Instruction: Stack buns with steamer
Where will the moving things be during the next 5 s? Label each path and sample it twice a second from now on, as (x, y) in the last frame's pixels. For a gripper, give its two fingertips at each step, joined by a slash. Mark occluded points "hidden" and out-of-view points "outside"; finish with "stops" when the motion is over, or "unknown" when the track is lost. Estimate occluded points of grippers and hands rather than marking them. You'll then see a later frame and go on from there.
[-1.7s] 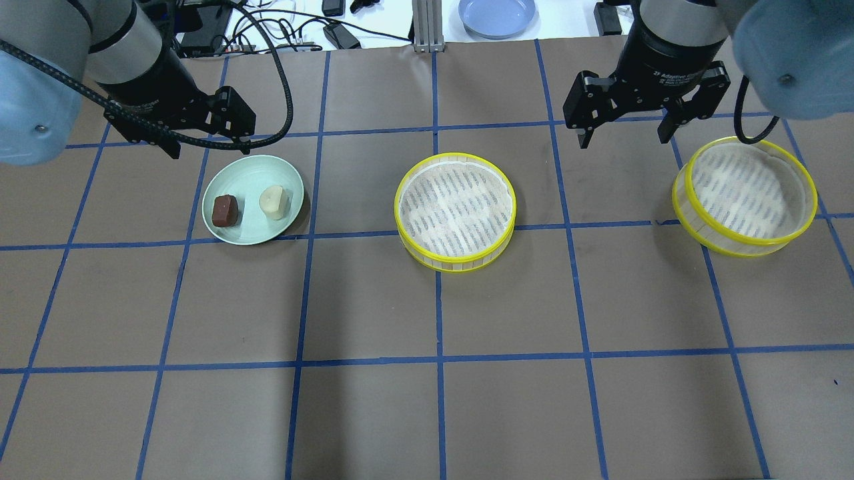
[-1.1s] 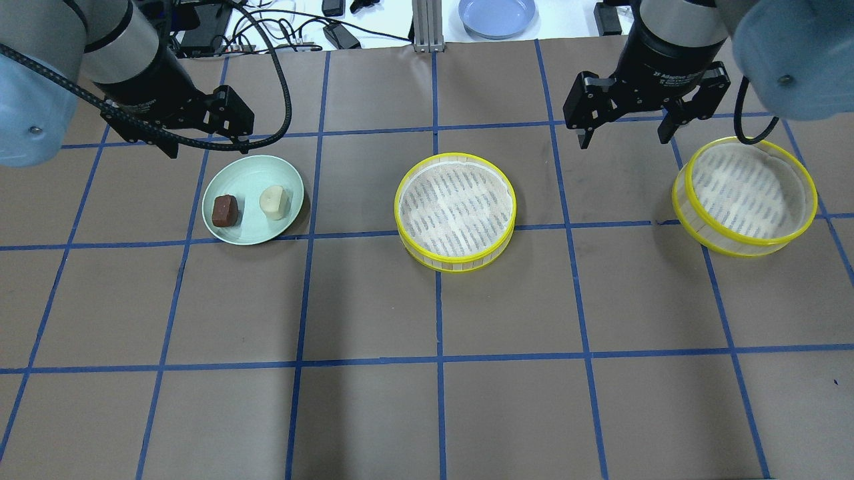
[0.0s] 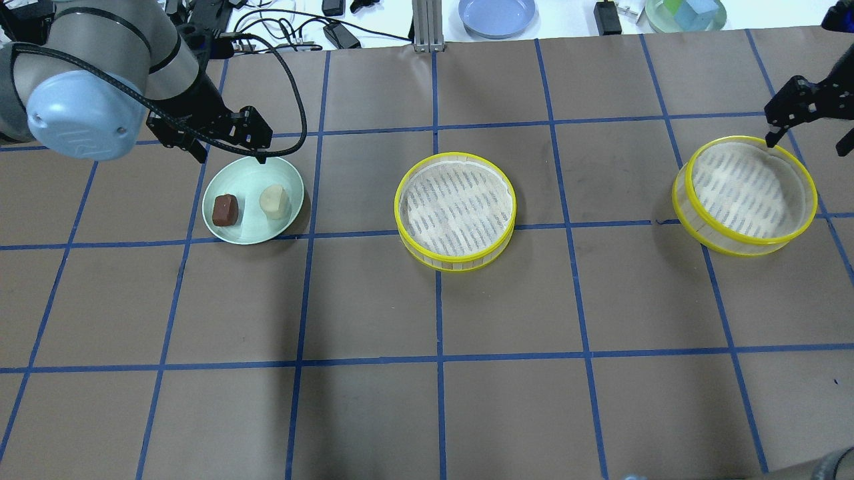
white bun: (274, 201) (274, 201) (274, 201) (274, 201) (272, 200) (276, 189) (323, 171) (375, 180) (403, 205) (419, 218) (418, 215)
yellow-rimmed steamer basket: (745, 195) (745, 195) (745, 195) (745, 195) (745, 195) (745, 201) (750, 203) (745, 188) (732, 170) (709, 154) (668, 140)
robot's left gripper: (207, 155)/(261, 156) (234, 159)/(279, 168) (243, 179)/(280, 190) (257, 193)/(292, 201) (271, 195)/(285, 198) (284, 171)/(291, 170) (355, 158)/(360, 156) (421, 179)/(426, 177) (417, 203)/(440, 193) (405, 203)/(448, 185) (363, 169)/(409, 154)
robot's right gripper: (775, 140)/(842, 148) (816, 168)/outside (805, 183)/outside (797, 192)/(846, 190) (799, 196)/(826, 194) (802, 195)/(815, 194) (817, 187)/(822, 187) (829, 173)/(834, 173) (812, 159)/(817, 159) (780, 145)/(786, 145) (727, 135)/(733, 135)

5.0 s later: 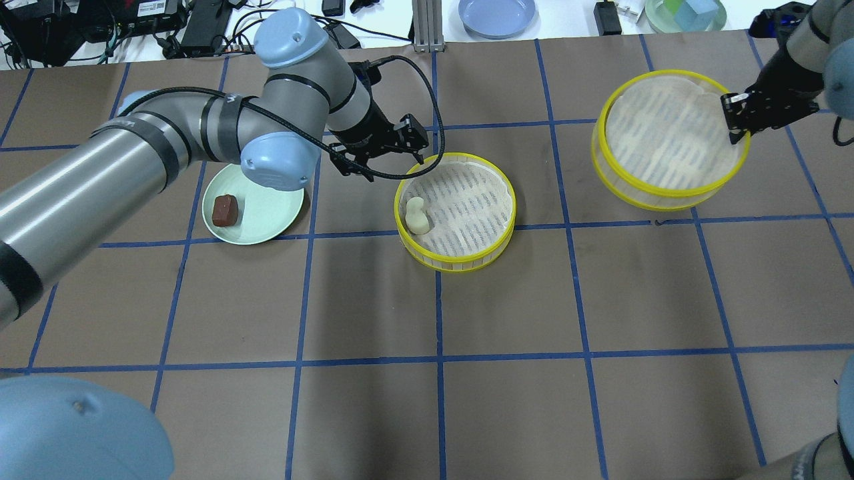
brown bun: (226, 211) (226, 211) (226, 211) (226, 211) (226, 211) (224, 211) (223, 207) (241, 180) (261, 168) (305, 165) (395, 180)
yellow-rimmed steamer basket: (670, 140) (562, 147) (482, 162) (456, 193) stops
robot's left gripper: (364, 169)/(410, 155) (270, 152)/(320, 147) (213, 169)/(260, 173) (206, 188)/(246, 196) (216, 201)/(251, 208) (230, 204)/(239, 205) (229, 188)/(236, 189) (248, 167)/(254, 167) (278, 159)/(284, 158) (340, 162)/(346, 160) (401, 176)/(407, 173)
robot's right gripper: (729, 135)/(735, 135) (620, 146)/(625, 147) (543, 173)/(548, 174) (522, 200)/(527, 201) (518, 202)/(523, 203) (517, 204)/(522, 205) (517, 200)/(522, 201) (516, 200)/(521, 201) (509, 198)/(534, 202) (530, 165)/(583, 172) (576, 134)/(642, 141)

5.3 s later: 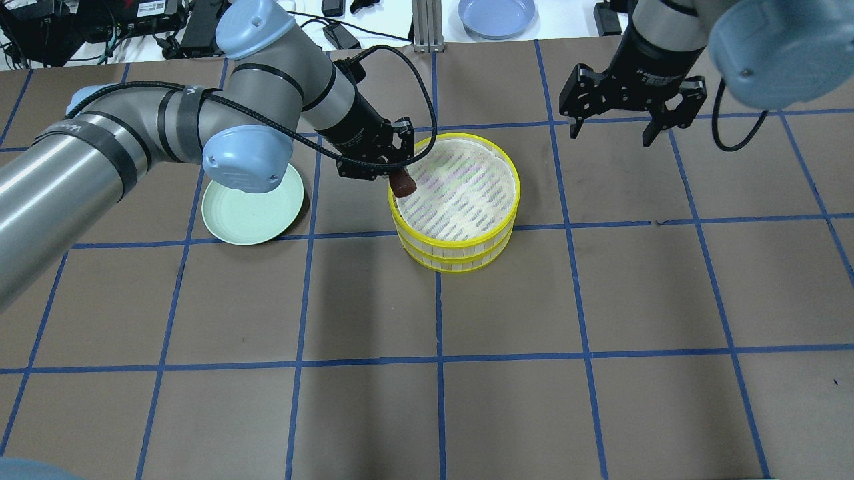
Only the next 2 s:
brown bun: (402, 181) (404, 193) (412, 197) (421, 199) (428, 201)
robot's left gripper: (408, 185)/(416, 180) (402, 195)/(434, 174) (392, 191)/(435, 163) (325, 169)/(375, 159) (241, 159)/(298, 159)

